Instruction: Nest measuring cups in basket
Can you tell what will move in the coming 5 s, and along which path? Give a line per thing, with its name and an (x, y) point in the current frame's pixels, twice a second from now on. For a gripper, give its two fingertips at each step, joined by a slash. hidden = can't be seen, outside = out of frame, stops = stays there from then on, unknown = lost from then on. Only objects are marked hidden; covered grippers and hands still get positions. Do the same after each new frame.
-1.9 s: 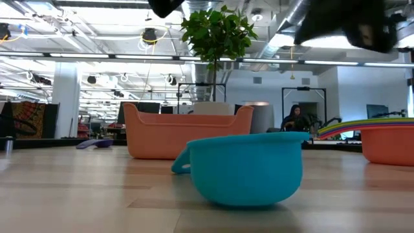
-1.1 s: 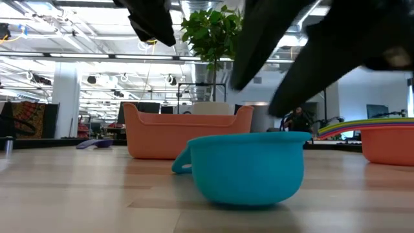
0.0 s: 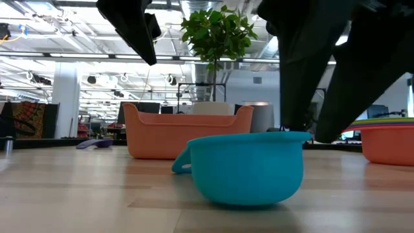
teal measuring cup: (243, 168) (243, 168) (297, 127) (351, 86) (383, 69) (385, 86) (386, 104) (386, 117) (383, 124) stops
robot's left gripper: (154, 62)/(151, 57) (152, 62)/(150, 58) (142, 64)/(139, 60) (131, 71)/(127, 68) (134, 77)/(132, 74) (141, 81)/(141, 78) (144, 82)/(145, 80) (144, 82)/(145, 79) (143, 71)/(144, 67) (119, 78)/(123, 77) (82, 118)/(89, 118)
robot's right gripper: (290, 128)/(327, 143) (279, 137)/(317, 153) (333, 187)/(346, 191) (382, 74)/(382, 74) (404, 81)/(404, 81) (398, 112)/(398, 112) (393, 116)/(395, 117) (393, 116)/(396, 117) (363, 92)/(370, 96) (319, 65)/(324, 71) (293, 62)/(299, 69)

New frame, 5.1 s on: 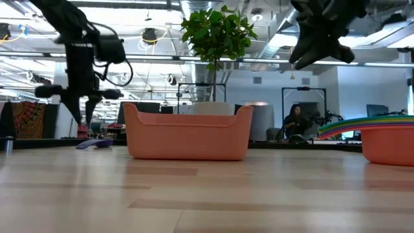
small purple measuring cup: (96, 144) (91, 144) (95, 143) (99, 133) (121, 97) (185, 59) (241, 48) (257, 39) (274, 30) (275, 31) (285, 37)
robot's left gripper: (82, 122)/(89, 123) (88, 143)/(94, 143) (92, 145)/(95, 145) (95, 141)/(95, 141) (124, 95)/(124, 95) (188, 63)/(188, 63) (264, 50)/(264, 49) (274, 40)/(274, 39) (284, 25)/(285, 25) (282, 28)/(282, 28) (282, 28)/(285, 23)
robot's right gripper: (289, 62)/(295, 68) (287, 64)/(293, 70) (288, 65)/(294, 71) (288, 65)/(294, 71) (291, 62)/(296, 68) (314, 40)/(318, 46) (327, 23)/(331, 30) (301, 3)/(305, 12) (293, 3)/(298, 18) (295, 11)/(295, 13) (297, 13)/(297, 13)

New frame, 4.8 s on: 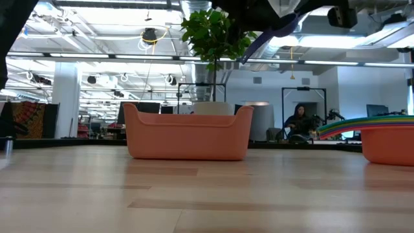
small purple measuring cup: (274, 32) (301, 45) (345, 40) (360, 59) (350, 36) (351, 18) hidden hidden hidden hidden (317, 22)
robot's left gripper: (283, 27)/(284, 24) (274, 33)/(276, 28) (267, 39)/(269, 35) (266, 40)/(268, 36) (281, 36)/(285, 23) (293, 19)/outside outside outside (288, 12)/(288, 12) outside outside
robot's right gripper: (296, 12)/(296, 13) (324, 20)/(324, 20) (377, 16)/(377, 16) (394, 56)/(394, 56) (379, 22)/(379, 22) outside outside outside outside outside outside

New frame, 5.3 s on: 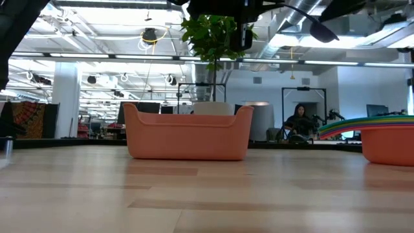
small purple measuring cup: (316, 26) (314, 27) (314, 28) (341, 48) (361, 69) (376, 90) (381, 111) (375, 119) stops
robot's left gripper: (284, 0)/(284, 0) (284, 1)/(284, 1) (284, 2)/(284, 2) (283, 11)/(283, 11) (264, 51)/(268, 41) (263, 54)/(267, 43) (263, 54)/(268, 43) (263, 52)/(268, 41) (254, 64)/(259, 54) (252, 66)/(257, 56) (249, 68)/(253, 59)
robot's right gripper: (324, 15)/(321, 20) (326, 38)/(324, 40) (321, 38)/(321, 40) (333, 48)/(333, 49) (390, 76)/(391, 77) (402, 103)/(402, 104) (399, 103)/(403, 107) (402, 101)/(409, 106) (361, 95)/(360, 99) (337, 132)/(337, 132) (320, 114)/(320, 114)

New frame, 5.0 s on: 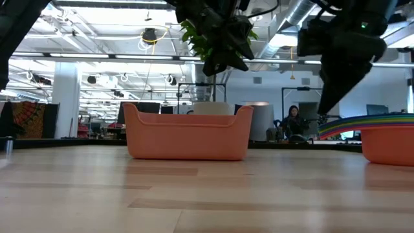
robot's left gripper: (249, 68)/(253, 59) (252, 37)/(255, 31) outside outside outside (147, 3)/(147, 3) (120, 28)/(120, 28) (116, 22)/(116, 22) (136, 24)/(136, 24) (188, 29)/(188, 29) (234, 46)/(234, 44)
robot's right gripper: (320, 114)/(320, 114) (291, 40)/(291, 40) outside outside outside outside outside outside outside outside outside

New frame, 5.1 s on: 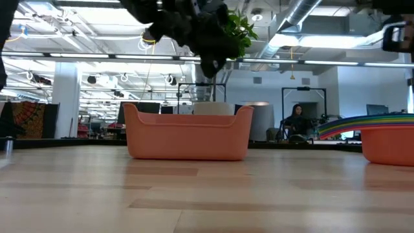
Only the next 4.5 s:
teal measuring cup: (383, 126) (383, 126) (383, 126) (380, 125) (366, 125) (347, 125) stops
small purple measuring cup: (375, 118) (375, 118) (375, 118) (373, 119) (360, 119) (342, 120) (349, 120) stops
orange measuring cup with multicoloured nested cups: (386, 140) (386, 140) (386, 140) (384, 140) (372, 140) (352, 140) (347, 140) stops
robot's left gripper: (240, 50)/(239, 46) (265, 71)/(265, 57) (274, 62)/(280, 47) (274, 65)/(280, 49) (263, 78)/(270, 63) (264, 78)/(269, 66) (246, 78)/(249, 64) (238, 61)/(238, 47) (233, 60)/(233, 45) (243, 50)/(249, 31)
robot's right gripper: outside/(382, 0) outside outside outside (413, 131)/outside (341, 119)/(342, 119) (327, 81)/(330, 83) (380, 60)/(408, 87) (366, 87)/(400, 115) outside

